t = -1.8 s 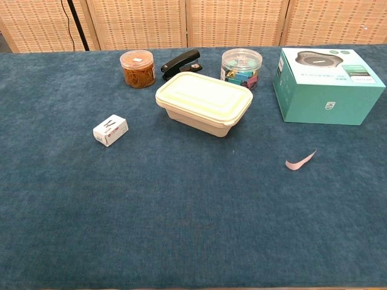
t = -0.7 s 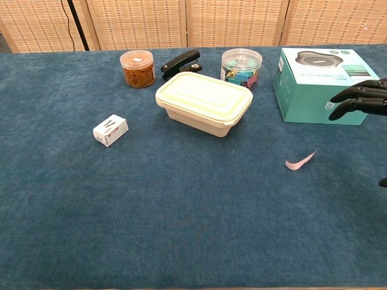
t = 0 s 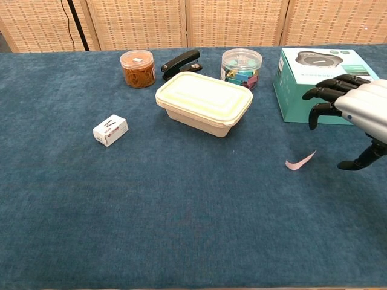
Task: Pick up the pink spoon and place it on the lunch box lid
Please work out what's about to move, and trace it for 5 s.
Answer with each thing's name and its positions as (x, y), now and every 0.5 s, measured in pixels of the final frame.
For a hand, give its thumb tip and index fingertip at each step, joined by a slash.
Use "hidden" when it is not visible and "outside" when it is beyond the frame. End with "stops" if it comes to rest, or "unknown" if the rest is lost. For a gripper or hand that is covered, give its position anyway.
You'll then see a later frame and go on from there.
pink paper strip: (300, 163) (300, 163) (300, 163) (300, 163) (300, 163) (300, 163) (301, 164) (301, 165) (297, 153) (272, 103) (234, 82)
right robot hand: (339, 166)/(313, 128) (322, 170)/(298, 139) (311, 158)/(295, 144) (309, 161)/(297, 150) (314, 164)/(305, 155) (314, 163)/(310, 157) (316, 161)/(313, 156) (318, 159)/(316, 155) (314, 147)/(313, 143) (291, 97)/(290, 92) (251, 74)/(250, 71)

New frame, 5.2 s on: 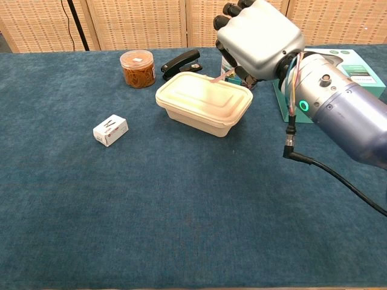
pink paper strip: (220, 77) (226, 79) (227, 86) stops
right robot hand: (236, 70)/(235, 66) (241, 73)/(238, 69) (241, 73)/(232, 62) (263, 60)/(247, 31) (316, 47)/(302, 0) outside outside outside outside outside outside
left robot hand: outside outside outside outside outside outside (58, 59)/(86, 12) (164, 85)/(175, 47) (205, 89)/(208, 55) (220, 98)/(221, 67) (219, 112)/(220, 81)

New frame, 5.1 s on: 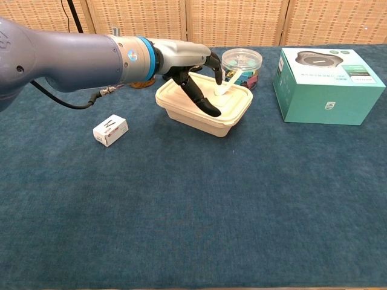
left robot hand: (219, 114)/(220, 83) (226, 120)/(225, 89) (223, 122)/(222, 91) (218, 123)/(218, 92) (216, 126)/(218, 94) (213, 124)/(214, 93) (212, 123)/(213, 92) (216, 127)/(218, 95) (217, 127)/(219, 96) (215, 124)/(216, 93) (221, 128)/(222, 95)

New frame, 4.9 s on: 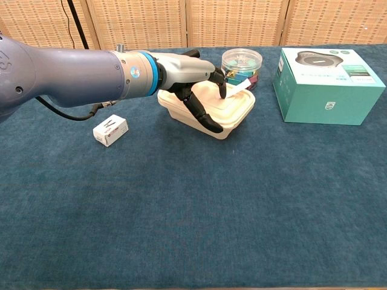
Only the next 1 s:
left robot hand: (221, 130)/(223, 97) (218, 120)/(219, 88) (195, 92)/(203, 43)

